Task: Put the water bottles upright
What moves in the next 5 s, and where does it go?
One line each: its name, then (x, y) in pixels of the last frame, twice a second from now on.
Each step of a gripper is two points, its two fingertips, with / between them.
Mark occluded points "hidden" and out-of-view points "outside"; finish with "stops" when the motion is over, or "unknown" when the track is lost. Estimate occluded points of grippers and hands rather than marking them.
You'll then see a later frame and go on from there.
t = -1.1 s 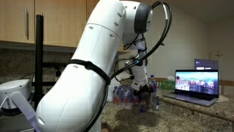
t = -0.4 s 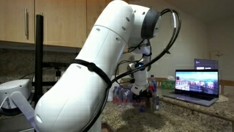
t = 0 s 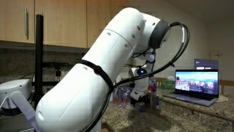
gripper: (134, 106)/(145, 105) (133, 110)/(143, 110) (135, 111)/(141, 112) (136, 110)/(141, 110) (139, 101)/(149, 99) (139, 100)/(149, 98) (134, 103)/(144, 105) (133, 100)/(142, 104) (134, 106)/(143, 110) (135, 106)/(144, 111) (136, 107)/(146, 111)

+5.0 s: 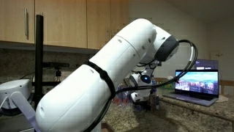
clear water bottle with blue cap: (141, 105) (142, 105) (143, 105) (144, 103) (144, 101) (143, 99) (143, 98) stops
gripper: (136, 107)/(146, 111) (137, 108)/(144, 110) (140, 107)/(144, 108) (141, 106)/(145, 106) (141, 103)/(145, 104) (140, 102)/(145, 102) (140, 99)/(145, 99) (140, 85)/(145, 85) (140, 80)/(144, 80) (138, 78)/(145, 78) (136, 78)/(145, 78)

